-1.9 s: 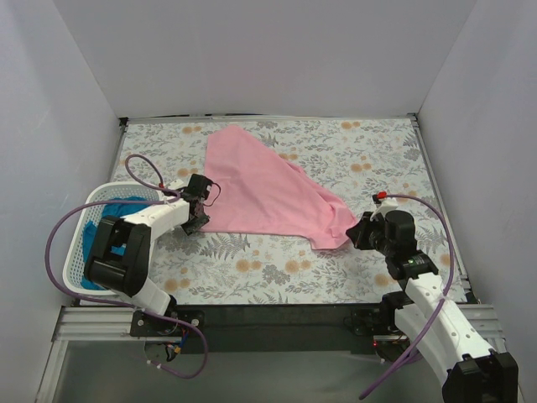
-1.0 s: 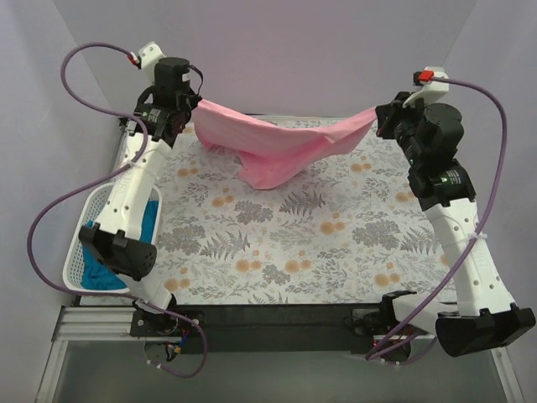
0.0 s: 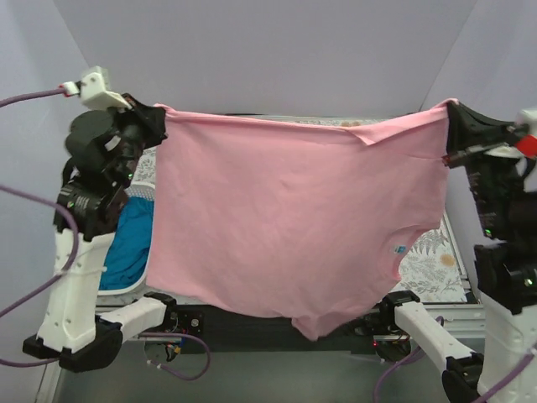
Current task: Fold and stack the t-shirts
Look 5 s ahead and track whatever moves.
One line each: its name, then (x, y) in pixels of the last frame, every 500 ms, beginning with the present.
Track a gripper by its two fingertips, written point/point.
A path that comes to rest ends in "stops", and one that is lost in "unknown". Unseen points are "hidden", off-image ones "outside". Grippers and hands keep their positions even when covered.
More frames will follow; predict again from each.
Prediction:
pink t-shirt: (294, 213) (279, 259) (276, 251) (275, 250) (275, 259) (275, 263) stops
robot's left gripper: (161, 108)/(163, 107) (204, 178)/(205, 177) (206, 172)/(208, 171) (203, 172)/(205, 172) (196, 188)/(198, 187) (198, 201)/(199, 200) (199, 209)/(201, 208) (191, 211)/(200, 207) (200, 197)/(208, 193) (203, 204)/(209, 201) (201, 204)/(206, 202)
robot's right gripper: (449, 98)/(449, 98) (361, 160)/(361, 160) (359, 161)/(359, 161) (364, 164)/(364, 164) (362, 202)/(362, 202) (364, 221)/(364, 221) (359, 244)/(359, 244) (357, 247)/(366, 250) (371, 219)/(378, 223) (368, 221)/(373, 225) (368, 220)/(368, 220)

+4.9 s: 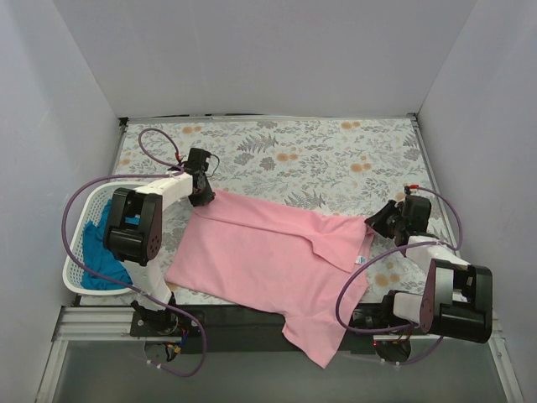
pink t-shirt: (274, 264) (274, 265) (273, 265) (272, 265) (272, 265) (272, 265) (272, 265) (270, 266) (264, 268) stops
robot's left gripper: (202, 204)/(207, 201) (200, 204)/(205, 202) (200, 204)/(208, 200) (194, 200)/(210, 193) (180, 205)/(196, 197) (179, 204)/(194, 196) (180, 206)/(195, 199) (182, 207)/(196, 200) stops
robot's right gripper: (367, 220)/(367, 220) (374, 223)/(374, 223) (374, 228)/(377, 230) (347, 231)/(356, 233) (307, 240)/(310, 239) (303, 241)/(307, 239) (309, 242)/(314, 240) (312, 242)/(312, 242) (304, 241)/(304, 241) stops

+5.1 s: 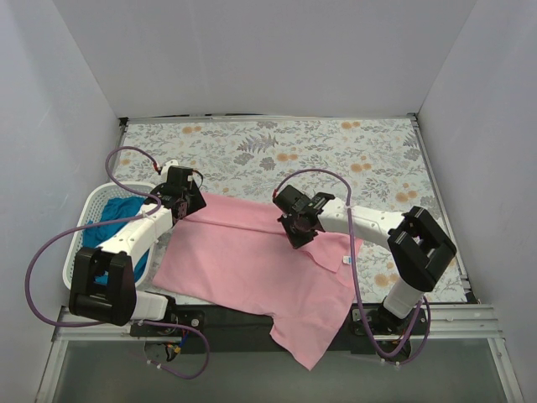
pink t-shirt: (263, 269) (263, 269) (263, 269) (264, 269) (270, 243) (279, 221) (285, 220) stops
robot's left gripper: (185, 209)/(199, 203) (186, 210)/(200, 204) (191, 208)/(205, 202) (200, 211)/(213, 205) (201, 192)/(212, 186) (199, 186)/(211, 178) (189, 195)/(200, 187) (182, 200)/(197, 189) (190, 246)/(203, 238) (188, 257)/(200, 249) (187, 263)/(199, 255)
robot's right gripper: (296, 247)/(296, 247) (287, 249)/(289, 248) (330, 222)/(339, 223) (351, 230)/(357, 234) (354, 197)/(359, 201) (353, 170)/(358, 173) (353, 169)/(360, 173) (358, 179)/(371, 183) (344, 232)/(357, 233) stops

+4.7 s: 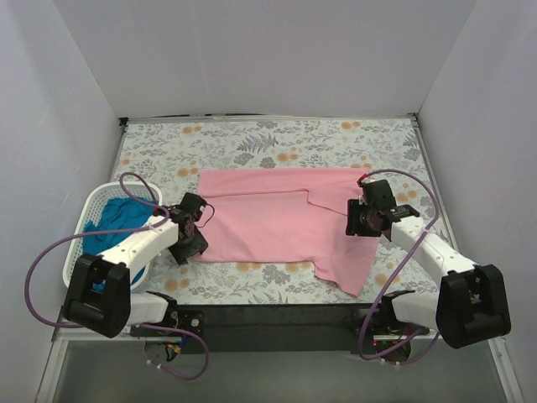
pink t-shirt: (286, 220) (286, 220) (286, 220) (286, 220) (286, 220) (286, 220) (286, 214) (286, 206) (285, 202) stops
robot's left gripper: (186, 261)/(199, 253) (189, 266)/(197, 260) (193, 262)/(196, 260) (194, 261)/(196, 260) (194, 260)/(196, 259) (194, 260)/(196, 259) (193, 247)/(195, 246) (190, 225)/(192, 224) (193, 215)/(195, 214) stops
robot's right gripper: (347, 231)/(360, 232) (347, 234)/(360, 234) (356, 235)/(372, 238) (367, 243)/(379, 249) (365, 253)/(375, 259) (368, 257)/(371, 259) (371, 242)/(371, 242) (372, 220)/(372, 220) (370, 210)/(370, 210) (368, 204)/(368, 204) (365, 204)/(365, 204)

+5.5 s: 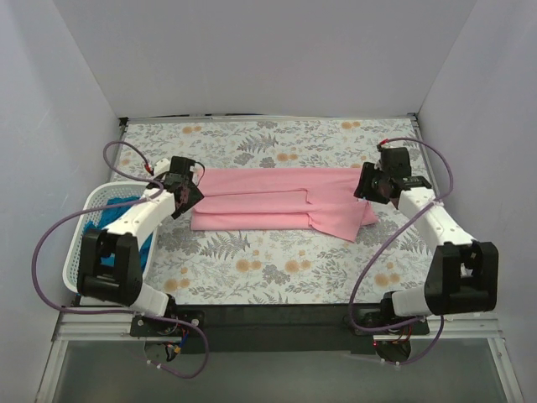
robot's left gripper: (180, 211)/(195, 200) (176, 224)/(194, 212) (177, 222)/(195, 211) (177, 224)/(196, 212) (178, 226)/(197, 215) (180, 227)/(199, 216) (193, 217)/(211, 206) (190, 230)/(207, 219) stops
robot's right gripper: (355, 194)/(368, 197) (348, 236)/(360, 238) (351, 236)/(351, 236) (343, 193)/(343, 193) (347, 179)/(347, 179) (340, 172)/(349, 175) (355, 204)/(362, 208) (366, 211)/(372, 217) (358, 174)/(360, 175) (346, 169)/(346, 170) (342, 172)/(343, 172)

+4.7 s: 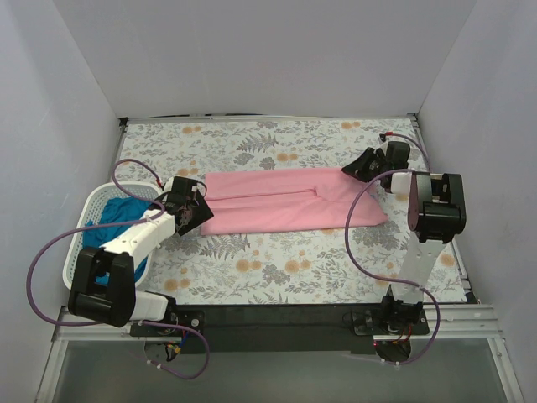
pink t-shirt: (291, 201) (291, 201) (291, 201) (290, 201) (280, 205) (279, 209) (279, 209) (279, 208) (288, 197) (291, 193) (291, 193)
robot's left gripper: (192, 227)/(208, 217) (195, 223)/(211, 212) (216, 187)/(233, 179) (215, 198)/(231, 191) (219, 239)/(234, 231) (243, 271)/(258, 260) (233, 250)/(249, 241) (204, 217)/(223, 212) (203, 221)/(222, 216) (210, 227)/(230, 223) (210, 228)/(230, 224)
robot's right gripper: (343, 169)/(344, 169) (342, 170)/(344, 172) (353, 181)/(357, 183) (348, 201)/(352, 204) (329, 163)/(333, 165) (310, 152)/(313, 154) (320, 165)/(324, 166) (317, 190)/(319, 191) (327, 169)/(329, 170) (320, 213)/(330, 213) (317, 255)/(326, 255)

